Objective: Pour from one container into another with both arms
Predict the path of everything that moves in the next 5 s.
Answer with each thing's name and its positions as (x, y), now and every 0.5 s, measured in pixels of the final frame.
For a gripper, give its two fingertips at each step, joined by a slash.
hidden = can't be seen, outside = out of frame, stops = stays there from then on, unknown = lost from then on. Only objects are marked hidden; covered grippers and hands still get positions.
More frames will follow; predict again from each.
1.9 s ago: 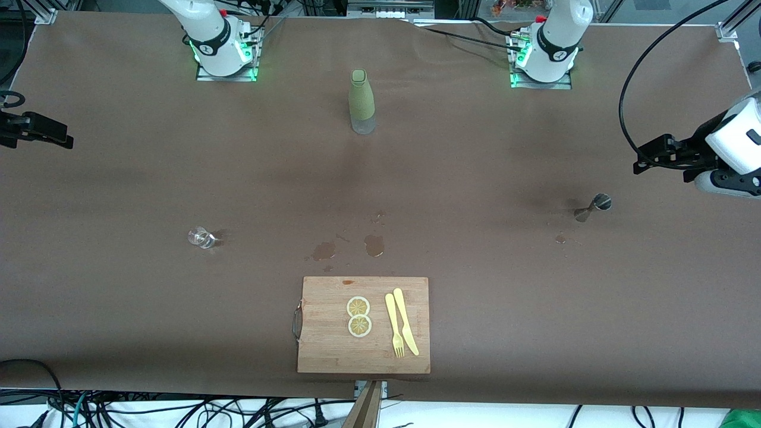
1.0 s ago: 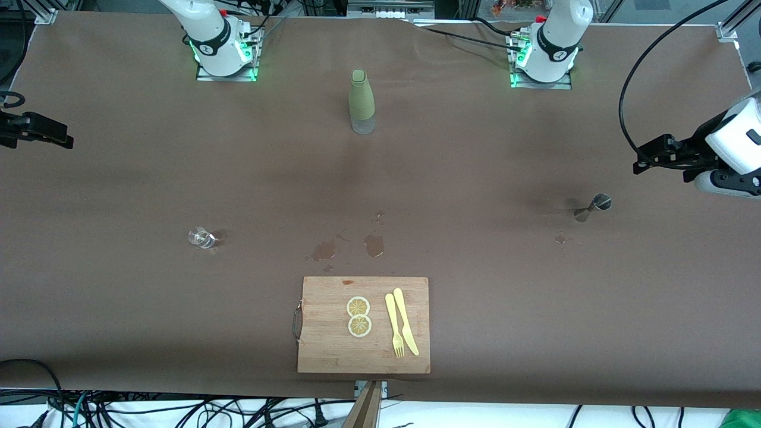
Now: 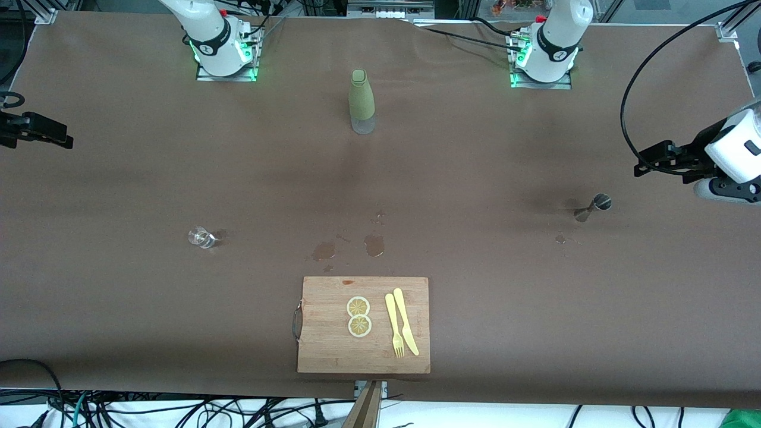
robot's left gripper: (637, 171)/(681, 177) (642, 171)/(687, 178) (650, 171)/(693, 185) (670, 182)/(705, 209) (665, 196)/(681, 229) (642, 208)/(648, 240) (617, 206)/(617, 238) (601, 203)/(599, 234) (594, 205)/(593, 232) (589, 204)/(587, 228) (587, 207)/(586, 223)
robot's right gripper: (16, 143)/(68, 144) (16, 143)/(68, 144) (16, 143)/(68, 144) (16, 143)/(68, 144) (15, 144)/(67, 144) (17, 151)/(69, 153) (36, 168)/(84, 169) (54, 178)/(100, 178) (69, 212)/(111, 197) (86, 247)/(110, 218) (128, 262)/(141, 229)

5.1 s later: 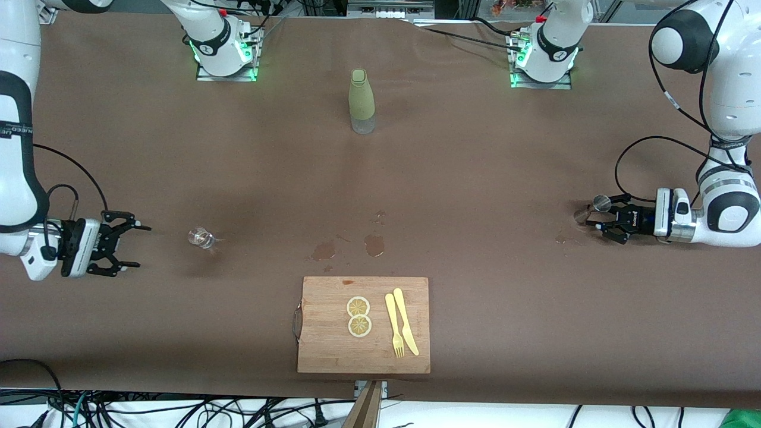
metal jigger: (593, 209) (592, 210) (592, 211) (590, 211) (590, 210) (590, 210) (590, 210) (596, 214) (570, 225) (499, 238) (420, 229)
robot's left gripper: (587, 208)/(586, 223) (587, 210)/(586, 220) (587, 211)/(586, 217) (587, 207)/(585, 221) (584, 205)/(582, 220) (581, 208)/(580, 215) (581, 208)/(580, 214) (588, 212)/(587, 218) (564, 222)/(563, 229) (494, 236)/(493, 243) (409, 226)/(408, 234)
robot's right gripper: (138, 264)/(148, 230) (160, 264)/(167, 231) (180, 264)/(187, 233) (189, 254)/(192, 222) (197, 250)/(199, 219) (201, 250)/(204, 220) (209, 251)/(211, 220) (214, 251)/(217, 220) (217, 251)/(219, 222) (220, 247)/(222, 226) (221, 244)/(222, 230)

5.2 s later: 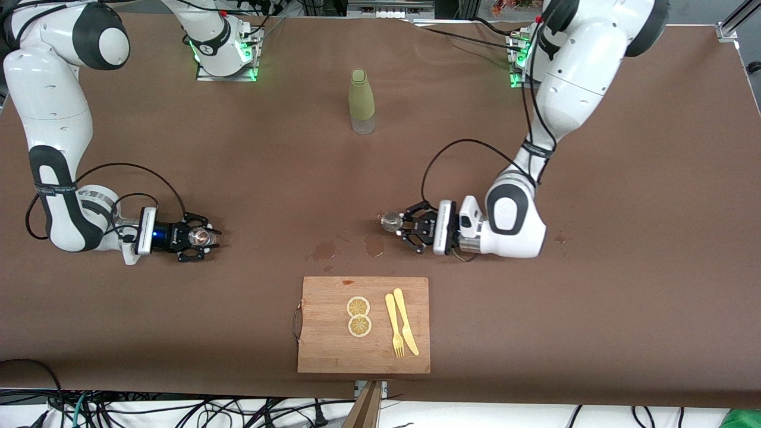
small clear glass: (201, 238) (210, 253) (227, 267) (245, 269) (254, 264) (257, 261) (260, 257) (261, 255) (262, 254) (266, 251) (272, 247)
metal jigger: (390, 225) (344, 213) (321, 220) (307, 226) (305, 228) (303, 229) stops
robot's left gripper: (389, 220)/(388, 227) (345, 208)/(345, 215) (323, 218)/(324, 225) (314, 224)/(316, 231) (310, 225)/(312, 233) stops
robot's right gripper: (221, 245)/(222, 233) (232, 261)/(233, 248) (251, 276)/(253, 262) (266, 276)/(266, 262) (281, 269)/(280, 255) (285, 264)/(284, 251) (280, 259)/(278, 245) (280, 256)/(278, 242) (278, 254)/(277, 240) (282, 250)/(280, 237) (285, 247)/(284, 234)

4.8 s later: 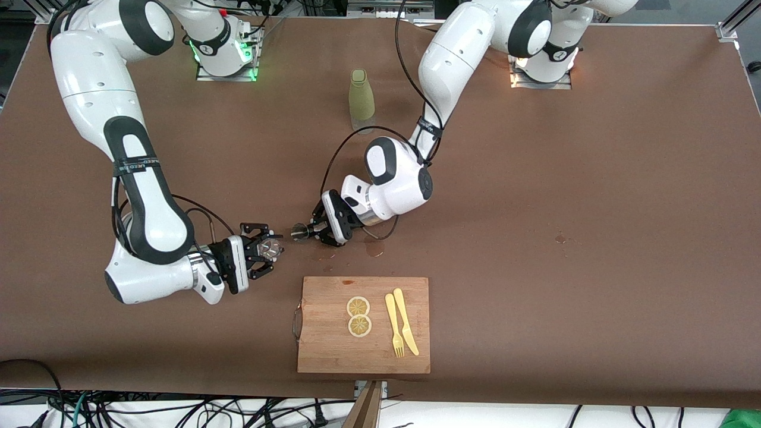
small clear glass: (270, 248) (276, 245) (281, 242) (282, 240) (284, 238) stops
robot's right gripper: (284, 249)/(282, 235) (290, 245)/(288, 232) (293, 242)/(292, 229) (296, 240)/(294, 227) (293, 237)/(291, 224) stops

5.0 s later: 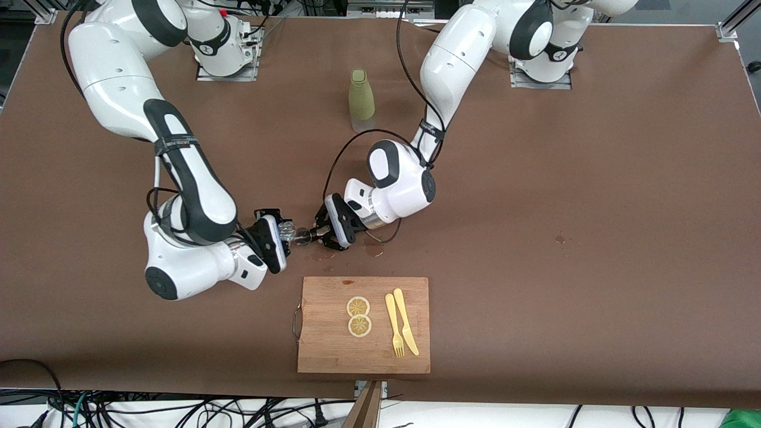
small clear glass: (285, 232) (265, 240) (240, 248) (218, 255) (206, 258) stops
metal jigger: (302, 238) (304, 241) (335, 260) (391, 259) (466, 238) (523, 220) (546, 211) (580, 203) (589, 201) stops
robot's left gripper: (309, 232)/(312, 239) (309, 234)/(311, 241) (331, 257)/(333, 265) (383, 260)/(382, 268) (461, 233)/(458, 240) (521, 215)/(518, 222) (540, 207)/(537, 213) (574, 202)/(571, 207) (586, 198)/(583, 204) (586, 197)/(582, 204) (599, 194)/(588, 218)
robot's right gripper: (293, 233)/(290, 220) (278, 241)/(275, 228) (262, 249)/(258, 235) (239, 262)/(237, 248) (226, 265)/(226, 252) (224, 265)/(225, 252) (225, 266)/(226, 251) (215, 273)/(219, 243) (193, 271)/(197, 240) (151, 265)/(153, 231) (107, 264)/(114, 230)

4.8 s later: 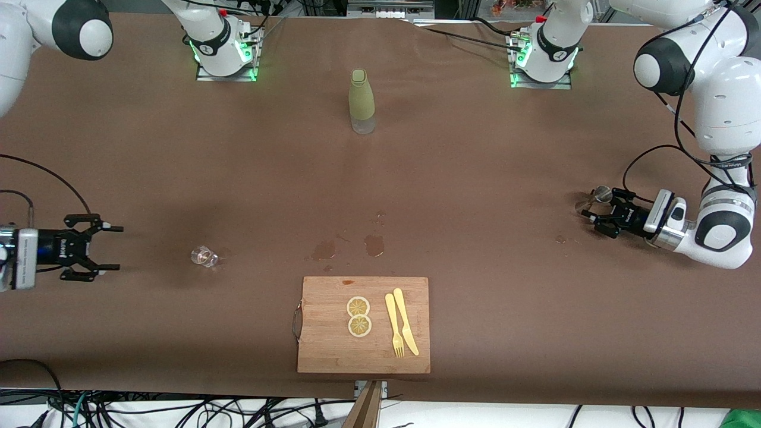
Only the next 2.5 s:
robot's left gripper: (590, 193)/(582, 211) (632, 210)/(626, 236) (706, 212)/(700, 243) (716, 179)/(722, 222) (690, 157)/(727, 194) (650, 156)/(698, 168)
robot's right gripper: (122, 266)/(125, 231) (84, 254)/(100, 225) (65, 221)/(102, 203) (59, 179)/(103, 175) (46, 159)/(93, 158) (3, 127)/(56, 130)

